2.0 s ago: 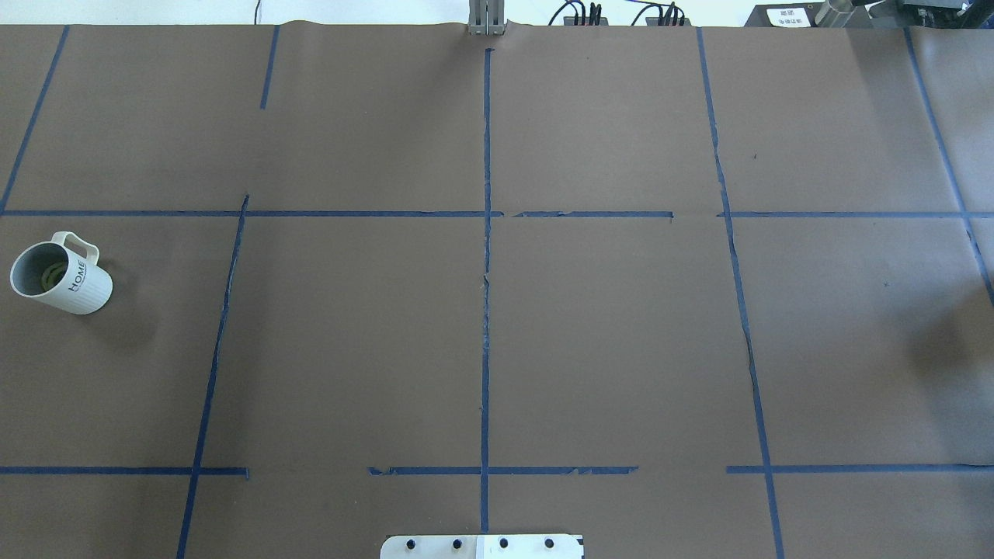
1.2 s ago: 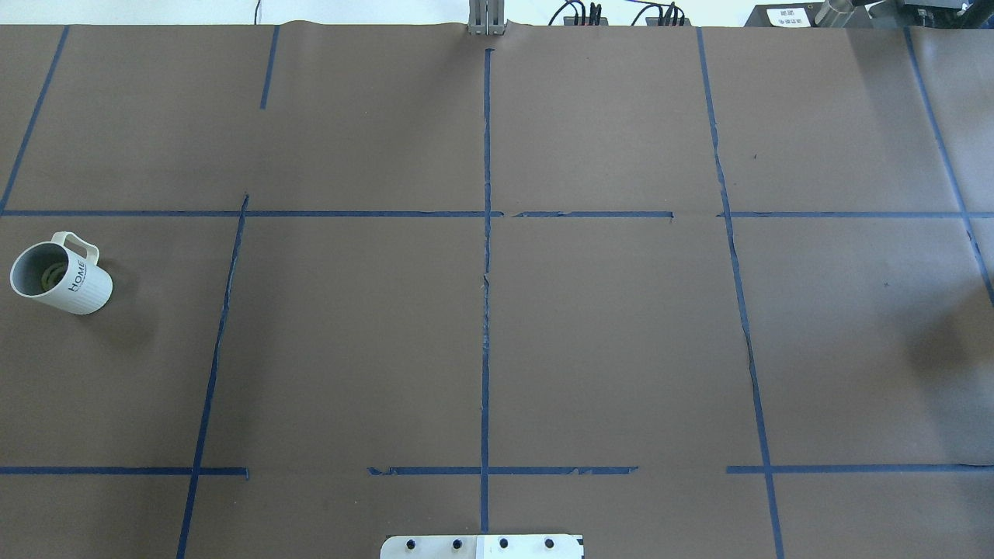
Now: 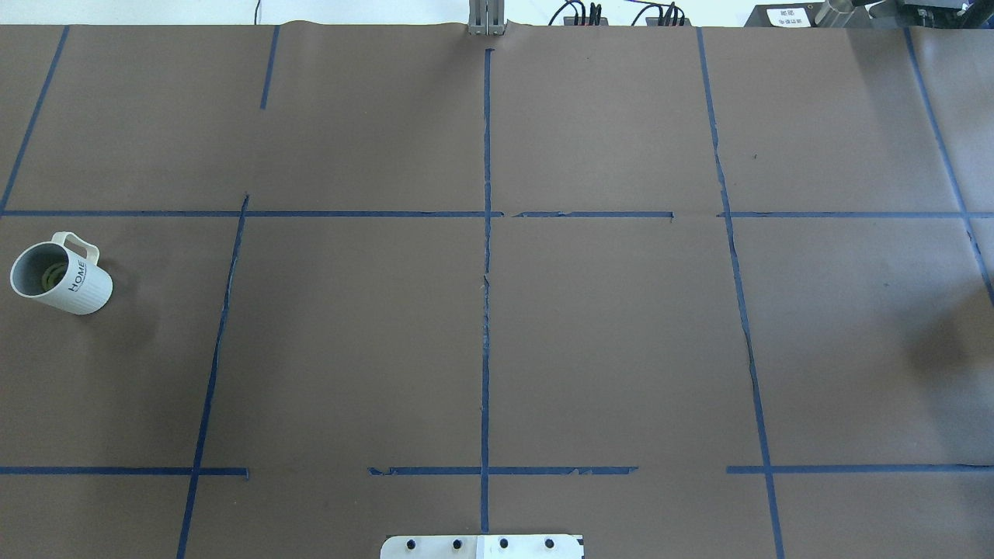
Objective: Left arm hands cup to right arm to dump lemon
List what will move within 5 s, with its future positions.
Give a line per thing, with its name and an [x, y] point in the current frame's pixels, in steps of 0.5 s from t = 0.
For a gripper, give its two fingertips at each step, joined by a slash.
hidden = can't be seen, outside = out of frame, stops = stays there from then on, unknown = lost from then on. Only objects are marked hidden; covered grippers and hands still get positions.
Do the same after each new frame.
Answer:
white mug: [62, 275] [62, 275] [62, 275] [66, 270] [91, 250] [136, 221] [254, 232] [344, 237] [397, 230] [433, 224] [450, 226]
yellow lemon: [54, 276] [54, 276] [54, 276] [58, 274] [84, 254] [130, 223] [243, 232] [333, 238] [387, 231] [425, 224] [442, 226]
robot's left gripper: outside outside/[48, 267] [7, 267]/[55, 269] [32, 268]/[36, 268] [43, 252]/[46, 252] [93, 218]/[95, 218] [215, 228]/[217, 227] [315, 240]/[317, 239] [369, 236]/[372, 235] [401, 230]/[404, 229] [422, 235]/[424, 234]
robot's right gripper: outside outside outside outside outside outside [895, 226]/[924, 187] [763, 204]/[794, 164] [582, 214]/[625, 172] [480, 257]/[528, 210] [460, 268]/[512, 223]

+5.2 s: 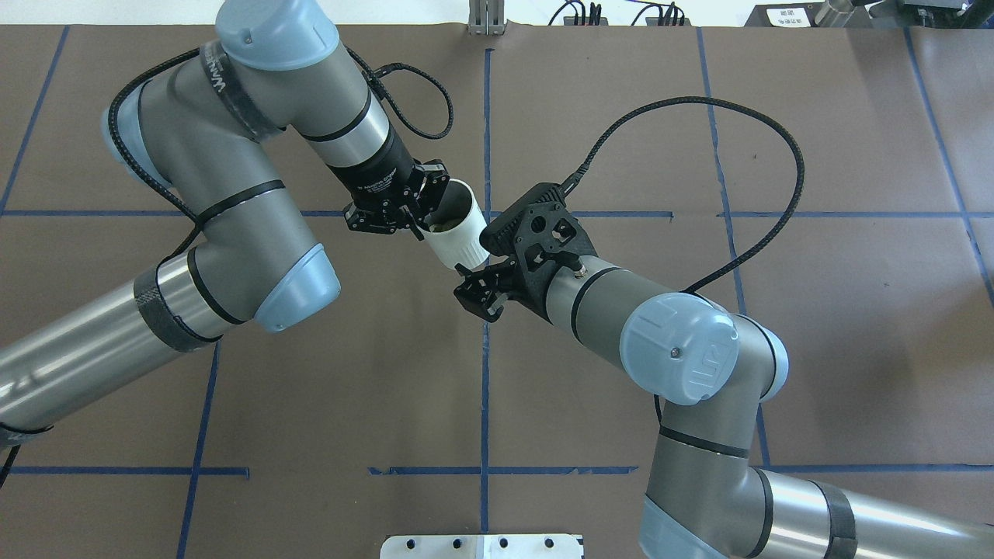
white mug: [455, 227] [464, 230] [472, 234] [478, 238] [480, 241] [480, 241] [480, 241] [480, 243] [491, 236] [509, 224] [605, 193]
yellow lemon: [447, 227] [456, 233] [464, 241] [471, 250] [473, 254] [474, 255] [474, 255] [475, 257] [486, 250] [505, 238] [578, 208]
robot's left gripper: [425, 235]/[428, 234] [434, 244]/[436, 243] [442, 248]/[444, 247] [453, 262]/[455, 260] [455, 265]/[458, 264] [455, 266]/[458, 264] [449, 270]/[462, 264] [400, 255]/[464, 216] [321, 238]/[386, 206] [249, 237]/[311, 230] [179, 244]/[240, 248]
robot's right gripper: [459, 269]/[512, 225] [460, 270]/[513, 226] [461, 275]/[514, 230] [462, 277]/[514, 232] [463, 277]/[515, 232] [464, 277]/[515, 232] [462, 274]/[511, 232] [465, 281]/[511, 240] [468, 277]/[514, 236] [494, 260]/[543, 224] [575, 222]/[629, 200]

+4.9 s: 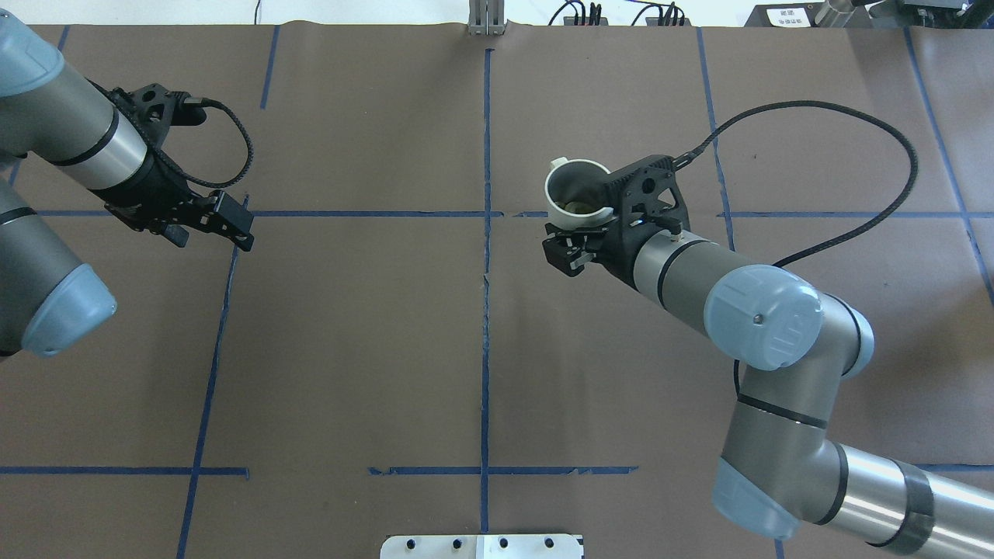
white mug: [579, 196] [710, 182] [816, 206] [929, 254] hidden hidden hidden hidden hidden hidden hidden
robot's left gripper: [189, 241]/[249, 245] [165, 246]/[228, 247] [167, 245]/[231, 245] [176, 253]/[239, 254] [183, 254]/[246, 256] [188, 254]/[251, 257] [191, 256]/[255, 259] [193, 255]/[256, 258] [193, 255]/[256, 257] [198, 251]/[262, 254] [200, 249]/[265, 252]
robot's right gripper: [554, 229]/[606, 205] [670, 213]/[726, 195] [793, 232]/[845, 216] [894, 270]/[936, 255] outside outside outside outside outside outside outside

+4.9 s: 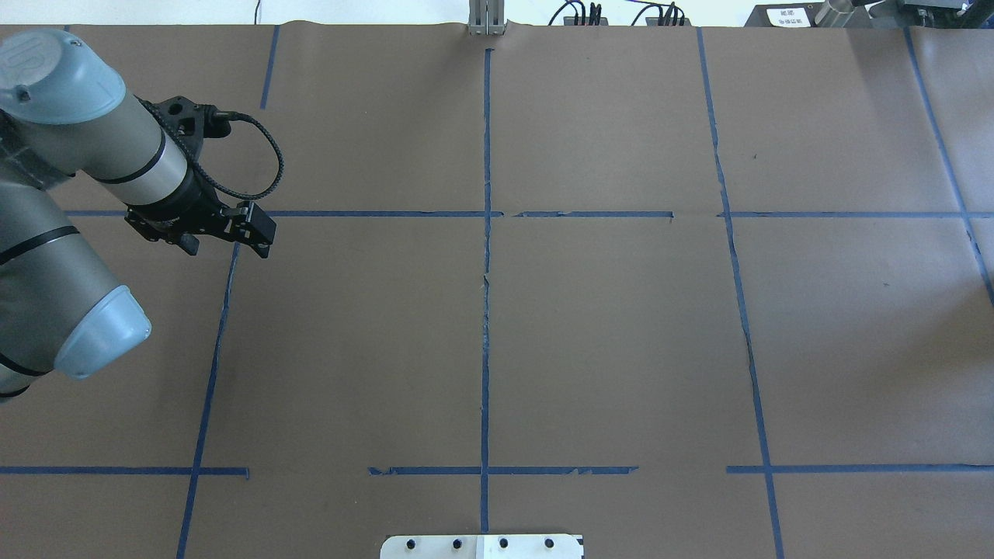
white mug: hidden hidden hidden hidden hidden hidden hidden hidden hidden [870, 148] [672, 165]
robot's left gripper: [200, 249]/[265, 252] [201, 249]/[266, 252] [201, 249]/[266, 252] [203, 248]/[268, 251] [204, 248]/[268, 251] [204, 248]/[268, 251] [203, 248]/[268, 251] [202, 248]/[268, 251] [212, 246]/[278, 250] [232, 245]/[297, 250] [242, 250]/[307, 255]
robot's right gripper: outside outside outside outside outside outside outside outside outside [823, 162]/[863, 145] [634, 195]/[675, 170]

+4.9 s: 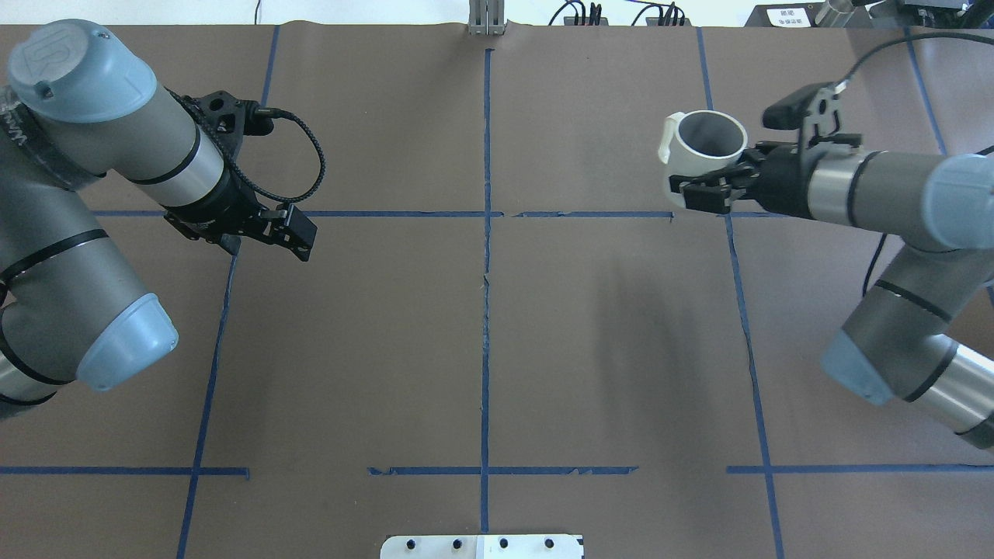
white mug: [702, 154] [565, 204] [503, 234] [491, 234] [479, 233] [469, 233] stops
robot's left gripper: [241, 249]/[305, 254] [261, 252]/[329, 243] [303, 242]/[370, 216] [344, 236]/[411, 209] [379, 251]/[446, 224] [396, 261]/[458, 236] [409, 259]/[462, 235] [420, 260]/[464, 240] [439, 255]/[448, 251] stops
robot's right gripper: [668, 184]/[708, 160] [526, 242]/[571, 212] [483, 265]/[531, 234] [463, 265]/[511, 234] [452, 262]/[501, 231] [450, 263]/[499, 231] [446, 266]/[495, 234] [445, 266]/[494, 234] [446, 267]/[495, 234] [447, 270]/[500, 236] [448, 276]/[502, 240]

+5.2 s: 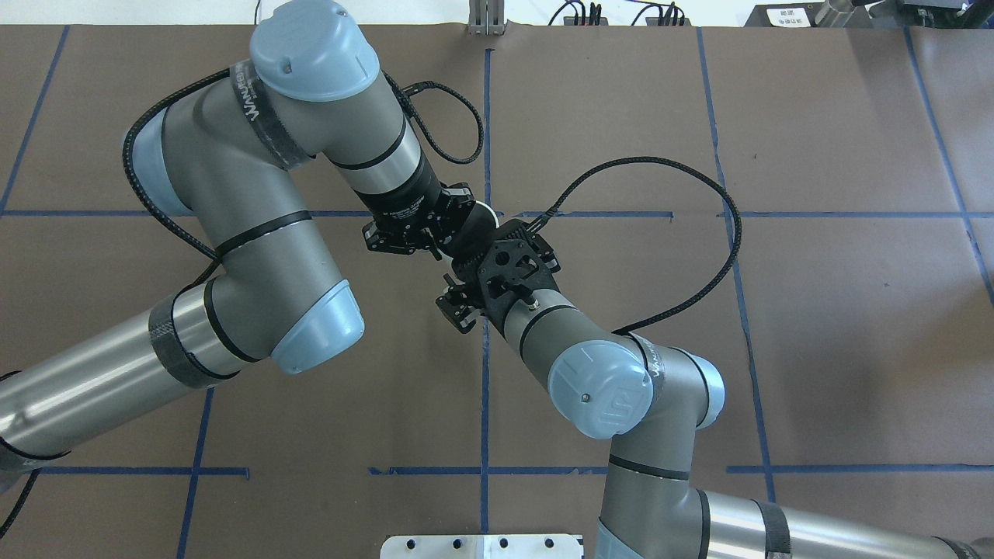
white mug: [466, 239] [466, 239] [465, 239] [449, 227] [388, 204] [264, 210] [173, 241] [123, 263] [84, 280] stops
robot's left gripper: [441, 254]/[444, 253] [441, 254]/[444, 253] [438, 254]/[441, 253] [429, 242]/[432, 241] [357, 202]/[360, 201] [227, 210]/[230, 210] [102, 244]/[105, 244] [52, 267]/[55, 267] [48, 274]/[51, 275] [48, 273]/[51, 274] outside/[29, 257]
robot's right gripper: [448, 279]/[502, 243] [447, 281]/[501, 245] [447, 281]/[501, 245] [447, 282]/[501, 247] [443, 283]/[498, 247] [444, 270]/[499, 235] [507, 231]/[560, 199] [613, 196]/[667, 173] [744, 151]/[796, 125] [864, 141]/[913, 112] [968, 186]/outside

